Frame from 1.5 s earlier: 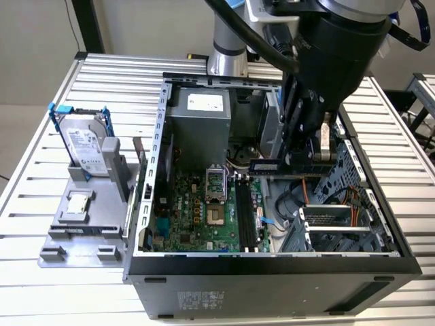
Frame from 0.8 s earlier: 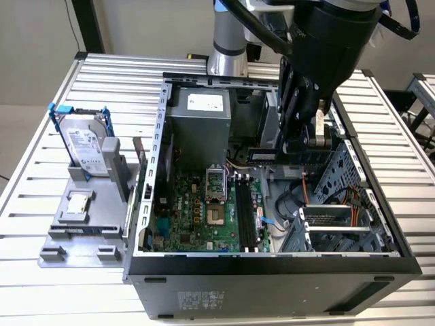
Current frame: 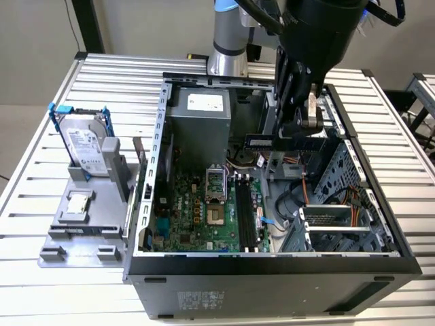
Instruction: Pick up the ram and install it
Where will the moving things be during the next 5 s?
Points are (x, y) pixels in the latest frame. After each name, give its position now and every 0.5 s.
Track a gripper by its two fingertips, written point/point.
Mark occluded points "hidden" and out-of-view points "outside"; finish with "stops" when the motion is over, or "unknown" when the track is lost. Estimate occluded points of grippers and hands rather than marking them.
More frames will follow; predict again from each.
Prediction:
RAM stick: (285, 143) (284, 139) (283, 135) (282, 131) (280, 127) (279, 123) (278, 119) stops
gripper: (241, 115)/(241, 115) (238, 113)/(238, 113) (236, 111)/(236, 111) (232, 108)/(232, 108) (229, 105)/(229, 105) (225, 101)/(225, 101) (222, 98)/(222, 98) stops

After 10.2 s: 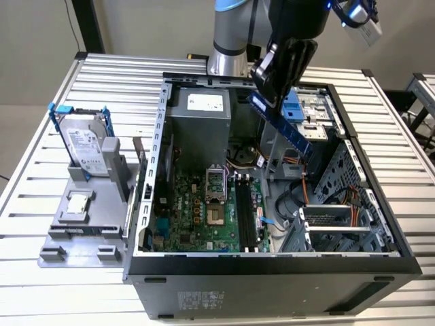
RAM stick: (279, 124) (279, 125) (278, 126) (278, 126) (277, 127) (277, 128) (276, 128) (275, 129) stops

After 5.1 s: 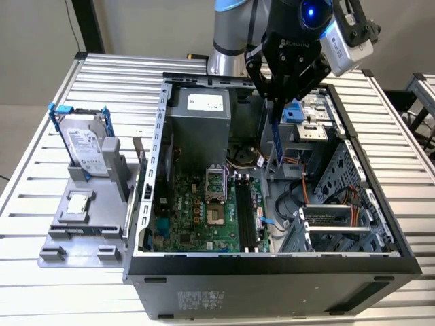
RAM stick: (275, 132) (275, 134) (275, 138) (275, 141) (274, 144) (274, 146) (273, 149) (273, 152) (273, 154) stops
gripper: (226, 99)/(226, 99) (226, 101)/(226, 101) (226, 103)/(226, 103) (226, 105)/(226, 105) (225, 107)/(225, 107) (225, 109)/(225, 109) (224, 113)/(224, 113) (223, 115)/(223, 115) stops

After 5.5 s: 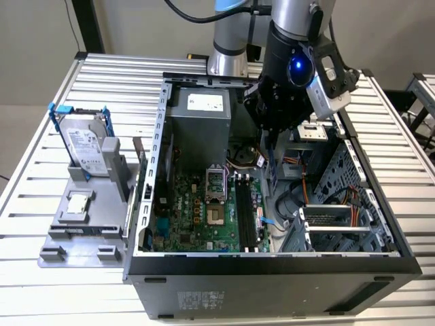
RAM stick: (272, 158) (270, 162) (269, 166) (267, 170) (266, 173) (264, 177) (264, 180) (263, 181) (262, 184) (261, 188) (261, 193)
gripper: (222, 119)/(222, 119) (221, 123)/(221, 123) (221, 126)/(221, 126) (220, 130)/(220, 130) (219, 133)/(219, 133) (217, 136)/(217, 136) (217, 139)/(217, 139) (216, 141)/(216, 141) (216, 142)/(216, 142) (215, 146)/(215, 146) (215, 150)/(215, 150)

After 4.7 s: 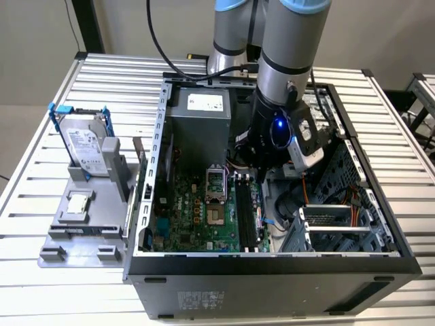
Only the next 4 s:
RAM stick: (261, 190) (260, 195) (260, 200) (258, 204) (257, 206) (256, 207) stops
gripper: (215, 147)/(215, 147) (215, 151)/(215, 151) (215, 155)/(215, 155) (215, 158)/(215, 158) (214, 160)/(214, 160) (213, 162)/(213, 162) stops

